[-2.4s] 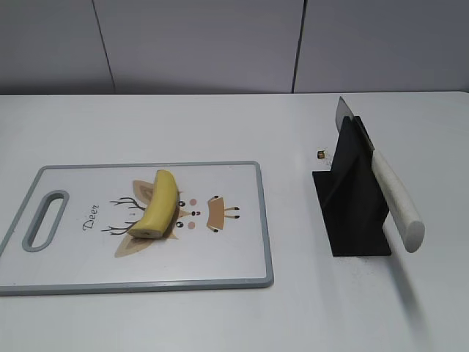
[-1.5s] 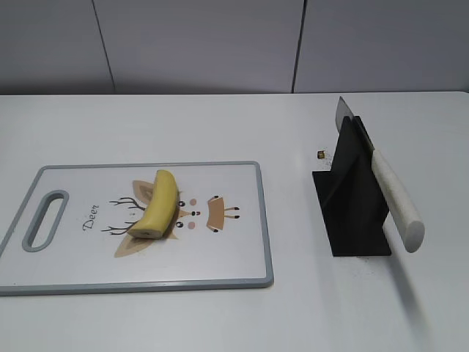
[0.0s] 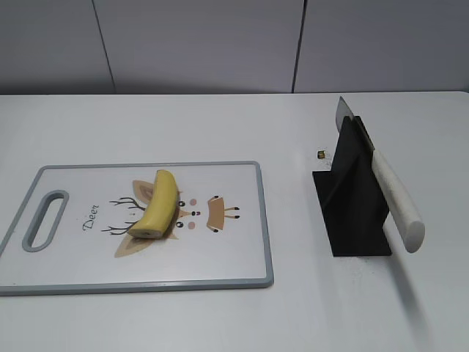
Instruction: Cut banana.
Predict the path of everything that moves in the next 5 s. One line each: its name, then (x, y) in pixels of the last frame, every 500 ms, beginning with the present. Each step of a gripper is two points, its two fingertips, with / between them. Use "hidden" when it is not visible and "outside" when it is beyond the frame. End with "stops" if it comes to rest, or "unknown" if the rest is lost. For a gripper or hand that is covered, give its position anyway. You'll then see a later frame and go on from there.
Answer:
white-handled knife: (377, 172) (377, 172) (377, 172) (377, 172) (377, 172) (377, 171) (381, 168) (384, 165) (392, 149) (403, 118) (412, 70)
robot's right gripper: outside outside (453, 188)/outside (401, 192)/(459, 184) (377, 209)/(433, 204) (382, 221)/(427, 216) (378, 232)/(405, 230) (388, 230)/(403, 230) (399, 201)/(415, 201) (408, 168)/(424, 168) (426, 117)/(443, 117)

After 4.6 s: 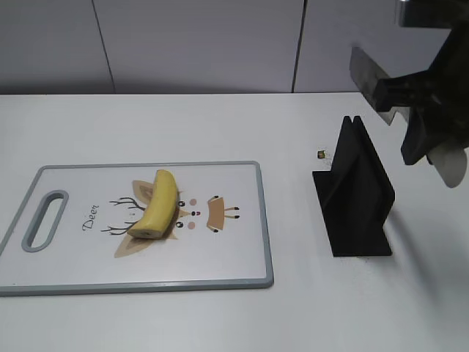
white-handled knife: (405, 114) (413, 64) (352, 26) (271, 76) (199, 121) (177, 143) (172, 141) (177, 160) (188, 186) (185, 199) (183, 202)
robot's left gripper: outside outside outside outside (25, 91)/(17, 145) (63, 115)/(56, 159) (74, 137)/(70, 165) (73, 153)/(73, 154) (93, 193)/(93, 193) (102, 212)/(102, 212) (103, 213)/(103, 213)
robot's right gripper: (411, 162)/(427, 162) (426, 112)/(443, 110) (399, 76)/(409, 68) (351, 112)/(352, 102) (291, 138)/(289, 128) (259, 158)/(257, 148) (255, 155)/(253, 145) (255, 155)/(254, 146) (271, 202)/(270, 192) (266, 211)/(266, 201) (263, 212)/(263, 202)

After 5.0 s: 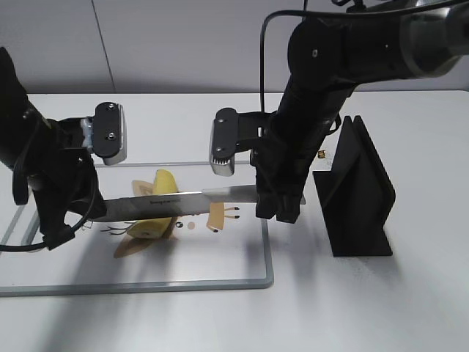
white-handled knife: (183, 202) (182, 201) (182, 204) (184, 213) (185, 216) (184, 210) (182, 203) (182, 199) (182, 193) stops
banana slice: (148, 229) (148, 229) (148, 229) (149, 229) (149, 230) (146, 225) (143, 219) (141, 216) (142, 210) stops
robot's left gripper: (103, 213)/(103, 213) (103, 211)/(103, 211) (104, 213)/(104, 213) (110, 232)/(110, 232) (112, 236)/(112, 236) (111, 233)/(111, 233) (106, 221)/(106, 221) (104, 218)/(104, 218) (103, 214)/(103, 214) (107, 213)/(107, 213) (107, 220)/(107, 220)
robot's right gripper: (263, 212)/(263, 202) (262, 214)/(262, 204) (261, 218)/(261, 209) (261, 236)/(261, 227) (261, 237)/(261, 227) (259, 226)/(260, 216) (258, 214)/(258, 205) (259, 208)/(259, 198) (259, 205)/(259, 195) (259, 198)/(259, 188) (260, 200)/(259, 190)

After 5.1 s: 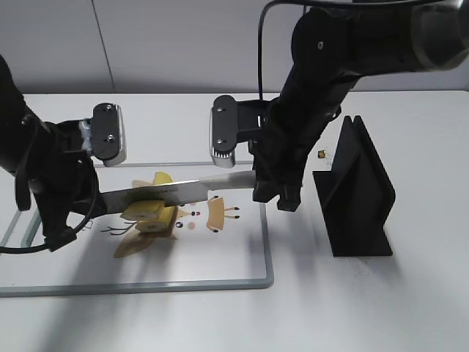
white-handled knife: (182, 191) (189, 182) (221, 153) (259, 119) (298, 84) (392, 78) (404, 116) (405, 142) (395, 153) (384, 162) (380, 164)
banana slice: (143, 210) (150, 200) (175, 162) (206, 118) (236, 73) (327, 63) (355, 91) (360, 116) stops
robot's left gripper: (105, 214)/(105, 214) (97, 173)/(97, 208) outside/(26, 117) outside outside stops
robot's right gripper: (260, 198)/(259, 187) (260, 194)/(260, 184) (264, 181)/(264, 171) (282, 159)/(289, 151) (319, 131)/(331, 127) (394, 121)/(409, 120) (414, 154)/(430, 157) (415, 182)/(430, 184) (403, 193)/(418, 195) (391, 208)/(406, 210) (382, 213)/(396, 215)

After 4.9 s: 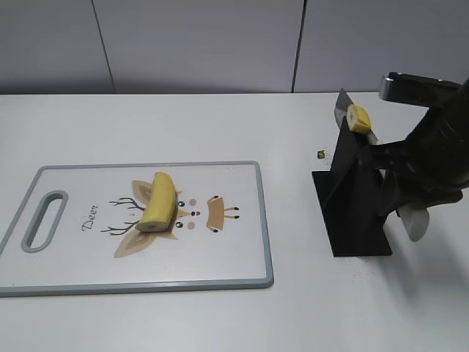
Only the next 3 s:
robot's right gripper: (382, 213)/(396, 215) (365, 199)/(420, 204) (457, 179)/outside outside outside stops

